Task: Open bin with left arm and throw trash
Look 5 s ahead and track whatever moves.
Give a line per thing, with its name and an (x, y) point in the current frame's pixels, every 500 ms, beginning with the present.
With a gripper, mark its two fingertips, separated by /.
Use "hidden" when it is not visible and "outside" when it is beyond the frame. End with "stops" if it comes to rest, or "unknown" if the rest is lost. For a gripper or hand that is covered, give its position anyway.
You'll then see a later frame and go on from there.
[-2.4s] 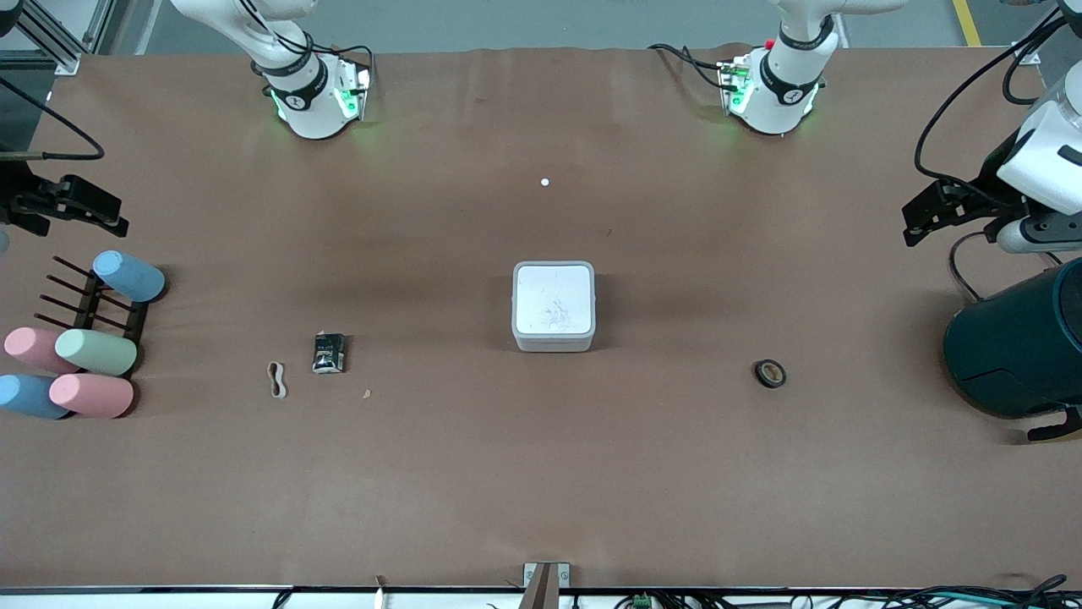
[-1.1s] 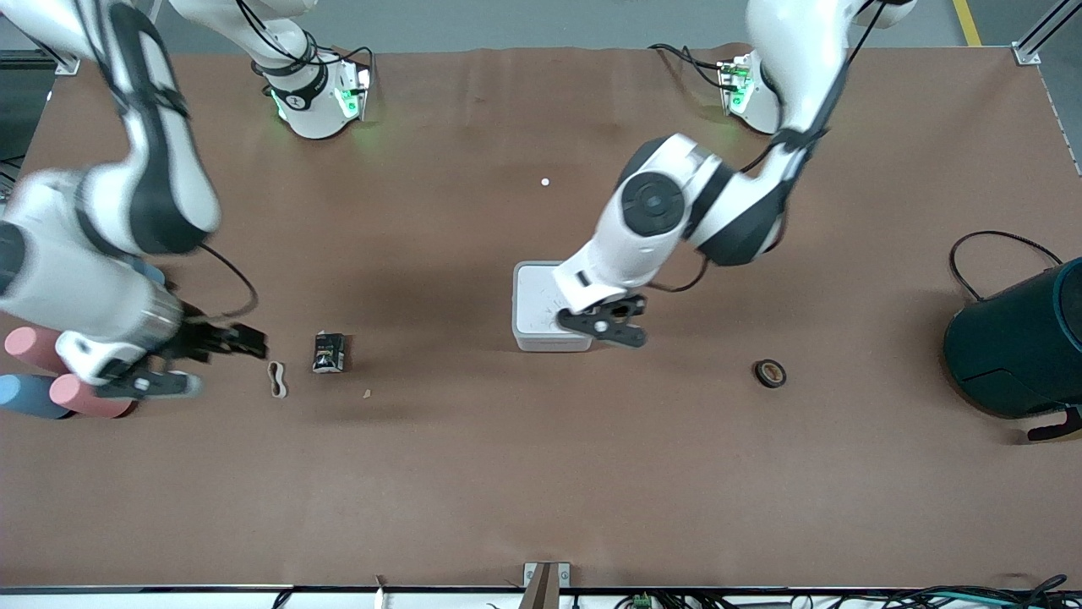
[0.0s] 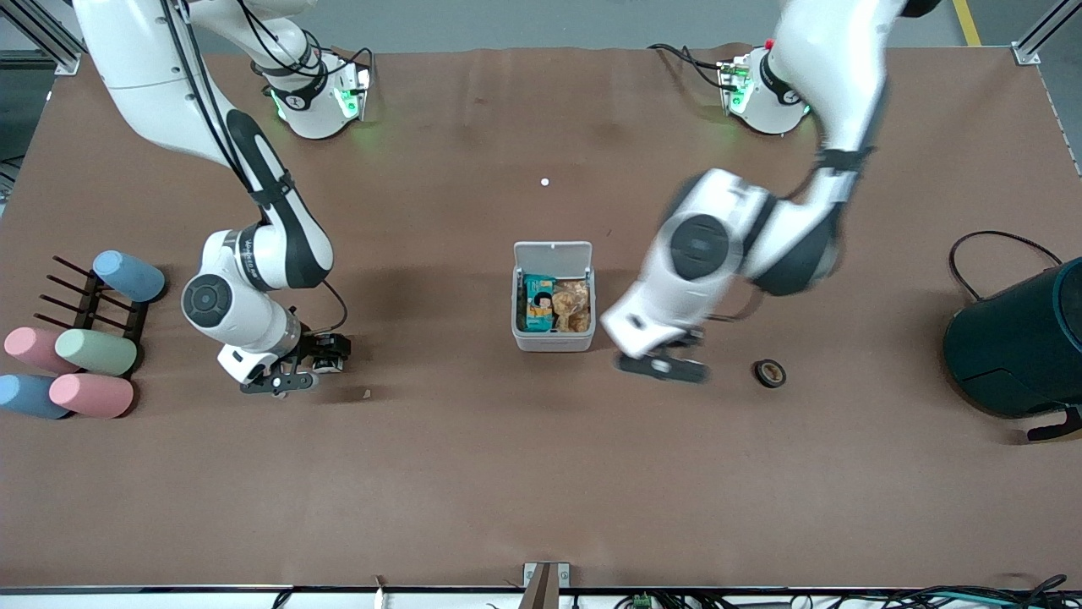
small black packet: (330, 352) (337, 360) (356, 380) (443, 357) (532, 312) (547, 296) (543, 300) stops
black tape roll: (769, 374) hidden hidden hidden hidden hidden hidden hidden hidden hidden (575, 284)
robot's left gripper: (654, 348)/(655, 348) (774, 384)/(800, 392) (752, 368)/(795, 386) (755, 367)/(782, 378) (738, 371)/(764, 380) (700, 371)/(727, 376) (624, 344)/(651, 345) (595, 318)/(622, 317) (577, 300)/(604, 298) (560, 282)/(585, 279) (560, 283)/(592, 280)
robot's right gripper: (299, 360)/(342, 355) (315, 353)/(340, 351) (331, 380)/(346, 380) (448, 365)/(463, 368) (536, 323)/(551, 323) (535, 302)/(550, 302) (526, 298)/(552, 298) (501, 300)/(548, 302) (405, 323)/(455, 330) (225, 343)/(269, 343) (235, 372)/(278, 365)

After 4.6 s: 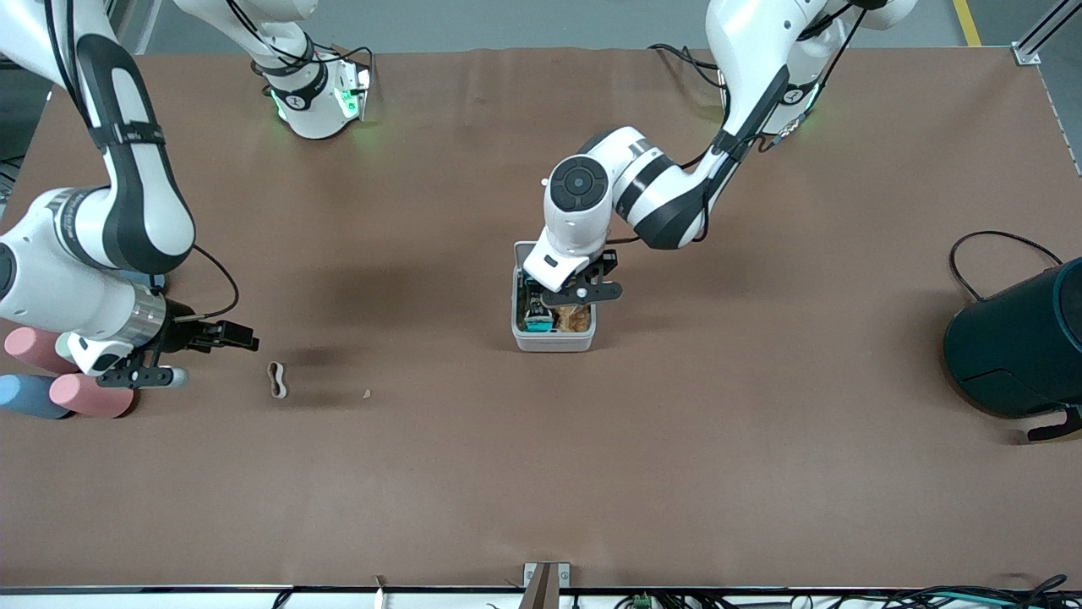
white looped band: (277, 379) (277, 379) (292, 383) (308, 388) (323, 392) (462, 357) (536, 300) (543, 288) stops
robot's left gripper: (561, 281)/(585, 279) (558, 285)/(598, 281) (624, 319)/(678, 308) (770, 322)/(834, 312) (925, 239)/(997, 234) (928, 228)/(1003, 226) (926, 240)/(1001, 237) stops
robot's right gripper: (210, 348)/(254, 346) (241, 374)/(282, 365) (252, 385)/(290, 376) (272, 383)/(280, 381) (311, 392)/(313, 391) (464, 359)/(467, 360) (534, 307)/(537, 307) (531, 295)/(533, 295) (535, 288)/(544, 289) (522, 294)/(544, 296) (441, 319)/(469, 327)

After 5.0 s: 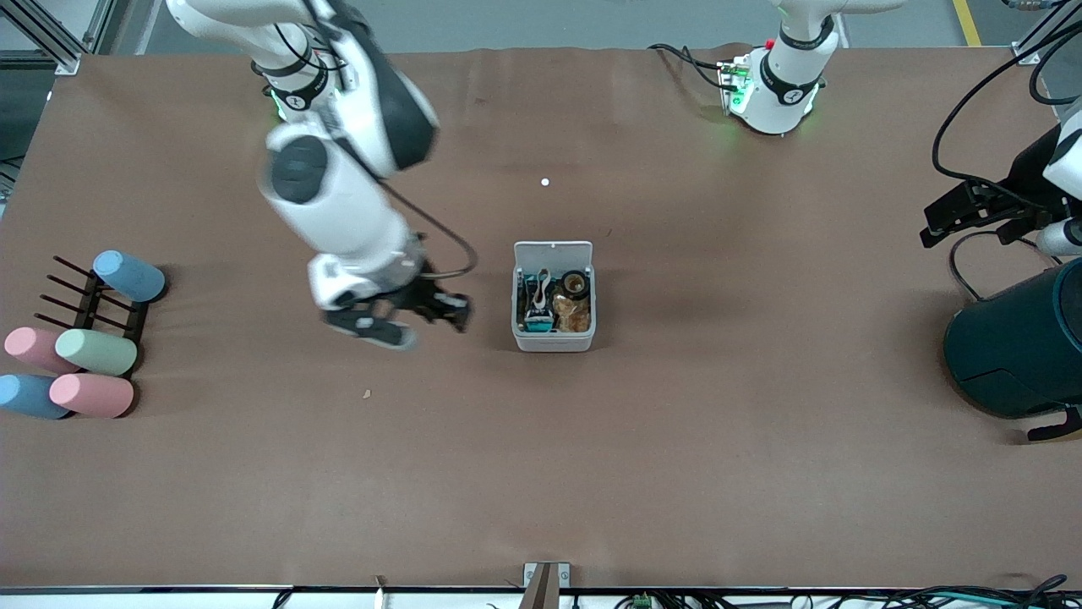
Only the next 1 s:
robot's right gripper: (432, 318)/(460, 327) (216, 261)/(248, 268) (30, 176)/(85, 176)

